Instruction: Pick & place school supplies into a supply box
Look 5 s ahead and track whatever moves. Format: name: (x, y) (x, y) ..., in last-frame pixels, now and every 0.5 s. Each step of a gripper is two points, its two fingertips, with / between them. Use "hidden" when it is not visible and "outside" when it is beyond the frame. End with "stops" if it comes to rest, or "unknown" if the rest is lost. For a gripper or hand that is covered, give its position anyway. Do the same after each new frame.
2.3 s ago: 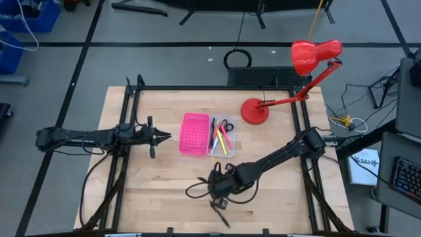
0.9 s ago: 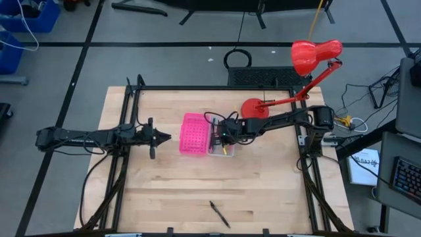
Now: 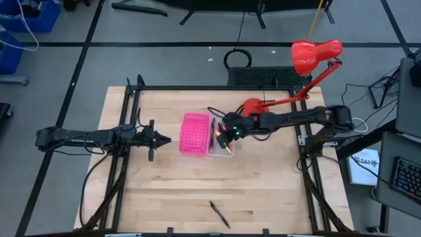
black pen: (220, 215) (220, 215) (220, 215) (220, 215) (220, 215) (220, 215) (220, 215) (220, 215) (220, 215) (219, 211) (216, 203)
robot's left gripper: (172, 140)/(172, 141) (172, 134)/(172, 136) (171, 133)/(171, 135) (170, 136)/(171, 138) (170, 133)/(170, 134) (181, 153)/(181, 153) (210, 190)/(208, 193) (229, 212)/(222, 221) (226, 217)/(218, 225) (219, 206)/(217, 209) (208, 195)/(207, 196)
robot's right gripper: (217, 137)/(220, 135) (232, 139)/(232, 136) (254, 135)/(254, 135) (257, 145)/(257, 145) stops

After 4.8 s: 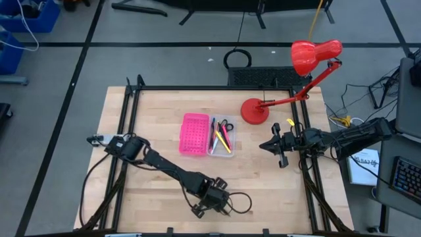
black pen: (218, 205) (214, 201) hidden hidden hidden hidden (208, 165) hidden hidden (231, 139) (232, 140)
robot's left gripper: (213, 200)/(211, 201) (208, 195)/(205, 198) (211, 199)/(206, 205) (223, 206)/(217, 214) (219, 202)/(215, 208) (212, 203)/(211, 204) (206, 178)/(204, 178) (220, 149)/(218, 148) (223, 137)/(222, 137) (220, 139)/(220, 139) (208, 126)/(208, 126)

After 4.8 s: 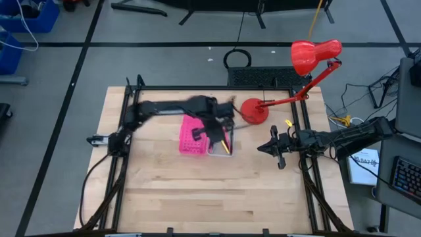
robot's left gripper: (218, 136)/(218, 136) (195, 113)/(195, 114) (168, 126)/(168, 126) (168, 139)/(168, 139) (159, 141)/(159, 141) (164, 142)/(164, 142) (167, 141)/(167, 141) stops
robot's right gripper: (257, 148)/(257, 148) (257, 141)/(257, 141) (258, 139)/(258, 139) (258, 142)/(258, 142) (260, 149)/(260, 149) (259, 144)/(259, 144) (258, 138)/(258, 138) stops

